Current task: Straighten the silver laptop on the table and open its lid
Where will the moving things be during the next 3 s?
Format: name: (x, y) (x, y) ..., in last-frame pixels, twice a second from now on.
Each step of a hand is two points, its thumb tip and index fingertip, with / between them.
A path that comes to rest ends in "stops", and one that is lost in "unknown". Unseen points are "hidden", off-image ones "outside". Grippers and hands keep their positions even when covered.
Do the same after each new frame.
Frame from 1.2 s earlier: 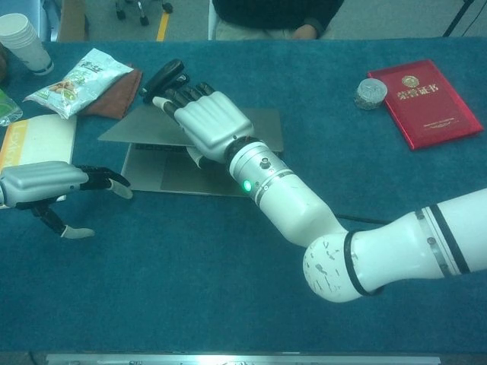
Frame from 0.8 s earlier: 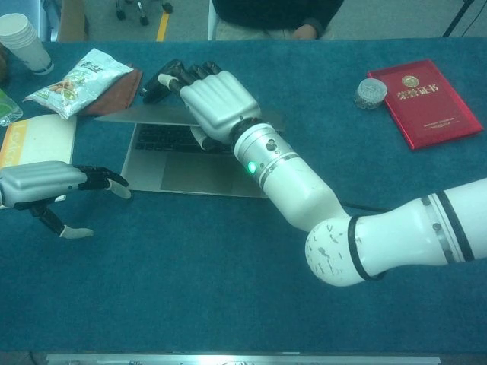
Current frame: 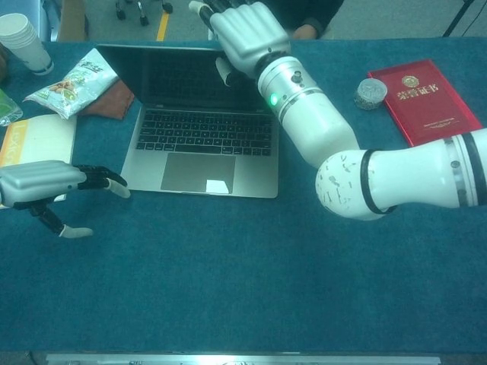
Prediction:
silver laptop: (196, 122) (199, 111) (201, 102) stops
left robot hand: (92, 232)/(129, 195) (92, 230)/(129, 194) (93, 230)/(128, 194) (87, 223)/(122, 186) (60, 182)/(88, 139) outside outside
right robot hand: (218, 59)/(190, 5) (233, 41)/(207, 0) (254, 27)/(234, 0) (248, 22)/(231, 0) (279, 12)/(266, 0) (415, 50)/(411, 0) outside

